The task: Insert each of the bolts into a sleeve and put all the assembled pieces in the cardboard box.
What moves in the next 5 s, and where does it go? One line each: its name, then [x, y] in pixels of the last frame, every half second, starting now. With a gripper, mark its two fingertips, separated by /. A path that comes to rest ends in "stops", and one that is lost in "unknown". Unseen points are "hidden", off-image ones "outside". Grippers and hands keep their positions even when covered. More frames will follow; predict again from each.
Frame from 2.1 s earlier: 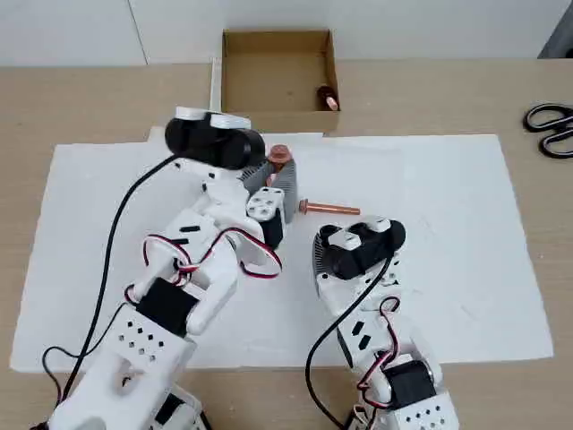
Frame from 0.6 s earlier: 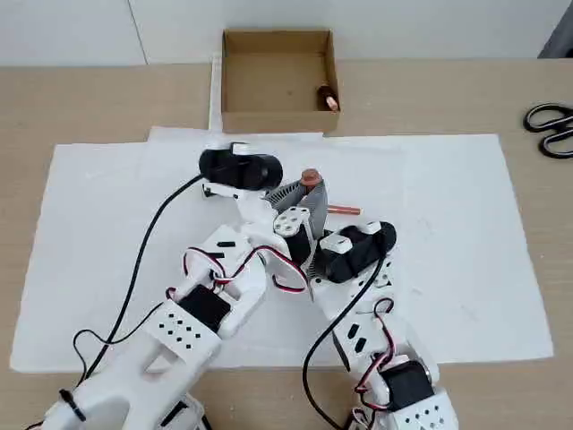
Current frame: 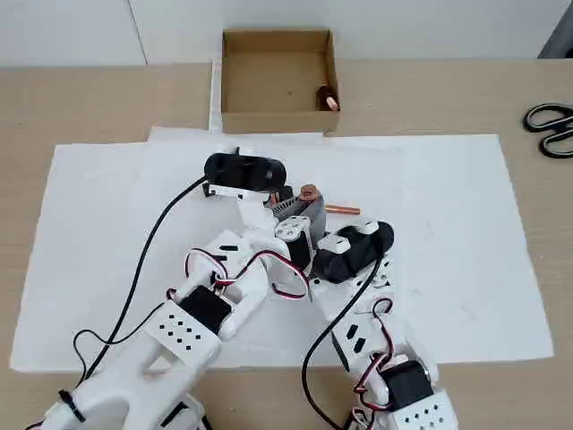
copper bolt: [310, 204] [316, 224] [320, 235] [322, 244] hidden hidden hidden [303, 88] hidden [304, 105] hidden
black sleeve: [324, 242] [324, 244] [324, 245] [329, 229] [357, 147] [355, 108] [331, 97] [307, 86] hidden [301, 104] hidden
left gripper: [302, 198]/[321, 196] [308, 217]/[328, 217] [281, 195]/[313, 194] [252, 178]/[293, 175] [211, 179]/[251, 175] [195, 179]/[234, 175] stops
right gripper: [314, 244]/[335, 239] [313, 245]/[334, 240] [312, 245]/[333, 240] [317, 229]/[339, 224] [347, 150]/[368, 144] [345, 112]/[365, 106] [322, 102]/[341, 96] [299, 92]/[316, 86] [292, 94]/[318, 84] [294, 86]/[326, 76] [298, 94]/[332, 85]

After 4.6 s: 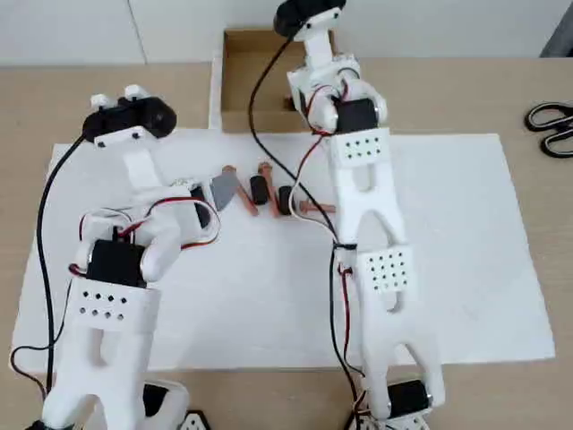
left gripper: [195, 179]/[234, 175] [196, 184]/[233, 180] [185, 192]/[221, 190] [156, 206]/[192, 205] [159, 215]/[196, 215] stops
right gripper: [295, 84]/[328, 73] [299, 97]/[333, 87] [295, 119]/[330, 111] [279, 154]/[312, 148] [253, 178]/[286, 175] [256, 183]/[289, 181] [261, 183]/[292, 181] [265, 184]/[294, 183] [271, 190]/[294, 189] [277, 196]/[295, 194] [286, 185]/[304, 185]

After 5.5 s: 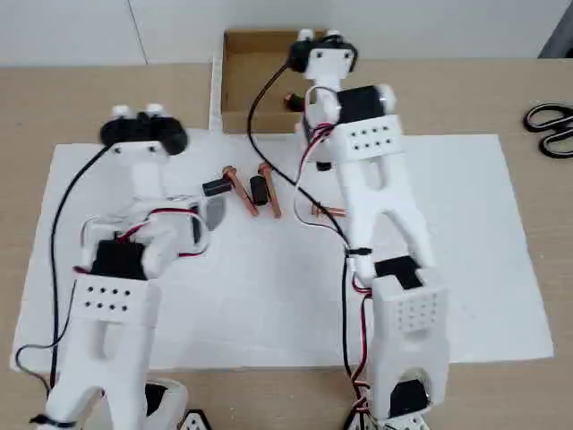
copper bolt: [341, 212] [341, 212] [341, 212] [341, 212] [341, 212] [342, 215] [334, 223] [324, 227] [315, 228] [312, 228] [314, 217]
left gripper: [185, 202]/[223, 201] [245, 161]/[281, 158] [315, 185]/[345, 168] [317, 207]/[338, 185] [317, 215]/[337, 192] [317, 216]/[335, 193] [315, 213]/[331, 198] [315, 210]/[328, 205] [312, 208]/[324, 209] [313, 208]/[324, 212] [316, 196]/[327, 200]
right gripper: [305, 150]/[324, 150] [452, 128]/[473, 133] [477, 137]/[498, 144] stops

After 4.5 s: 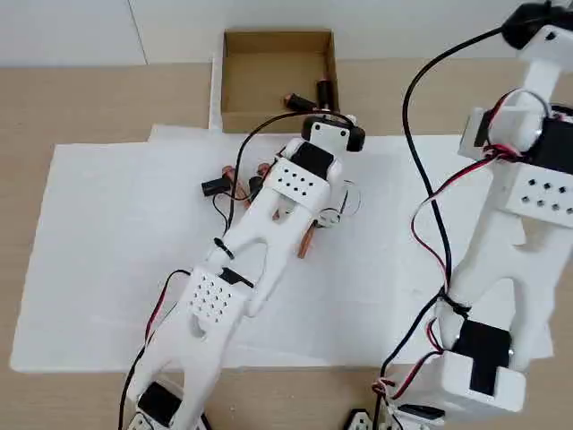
copper bolt: [312, 228] [314, 217] [295, 189] [264, 175] [275, 179] [319, 163] [325, 170] [321, 183] [316, 181] [321, 181] [338, 186]
left gripper: [313, 208]/[324, 212] [316, 196]/[327, 200] [295, 170]/[307, 173] [261, 156]/[273, 158] [268, 157]/[281, 157] [309, 139]/[324, 137] [314, 144]/[330, 143] [310, 157]/[326, 155] [305, 161]/[321, 159] [310, 166]/[327, 164] [329, 173]/[347, 172]
right gripper: [477, 137]/[498, 144] [477, 137]/[498, 144] [450, 161]/[473, 164] [403, 205]/[426, 203] [372, 235]/[393, 231] [367, 235]/[389, 231] [356, 237]/[377, 233] [341, 242]/[363, 237] stops

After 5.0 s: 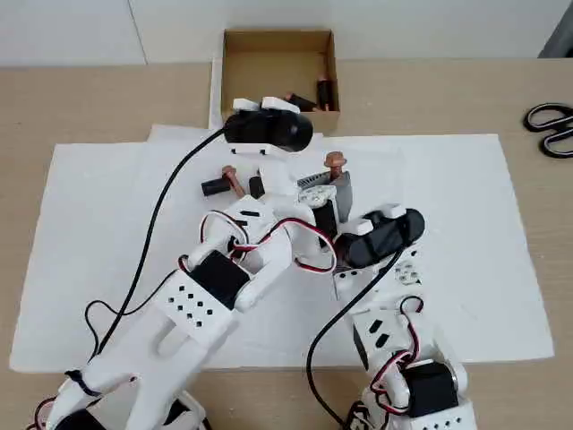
copper bolt: [338, 186] [341, 188] [344, 190] [345, 197] [346, 208] [350, 238] [350, 238] [364, 230] [378, 142] [362, 89] [329, 91]
black sleeve: hidden hidden hidden hidden hidden hidden hidden hidden [382, 88] [362, 88] [329, 89]
left gripper: [329, 173]/[347, 172] [333, 174]/[351, 174] [337, 176]/[355, 176] [337, 185]/[355, 185] [339, 198]/[357, 197] [338, 220]/[358, 220] [306, 199]/[337, 197] [216, 165]/[251, 159] [155, 161]/[191, 152] [150, 169]/[186, 162] [150, 170]/[187, 164]
right gripper: [341, 242]/[363, 237] [341, 242]/[363, 237] [342, 242]/[363, 237] [340, 242]/[362, 237] [340, 242]/[361, 237] [340, 242]/[362, 237] [340, 242]/[362, 237] [353, 235]/[375, 230] [368, 148]/[390, 142] [352, 93]/[373, 87] [319, 93]/[339, 87]

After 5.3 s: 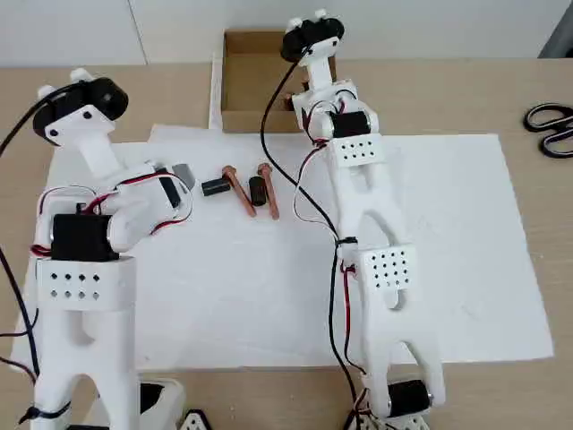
left gripper: [150, 171]/[187, 165] [150, 172]/[187, 166] [150, 172]/[187, 167] [146, 190]/[184, 191] [106, 214]/[143, 211] [96, 229]/[133, 226] [97, 231]/[134, 229] [98, 234]/[135, 232] [98, 234]/[135, 232] [100, 236]/[137, 235] [101, 238]/[138, 236]
right gripper: [300, 93]/[318, 87] [297, 91]/[321, 82] [295, 88]/[325, 78] [281, 118]/[314, 112] [247, 147]/[281, 142] [228, 172]/[261, 168] [229, 179]/[262, 175] [230, 185]/[263, 182] [230, 185]/[263, 182] [228, 185]/[261, 181] [234, 185]/[262, 183]

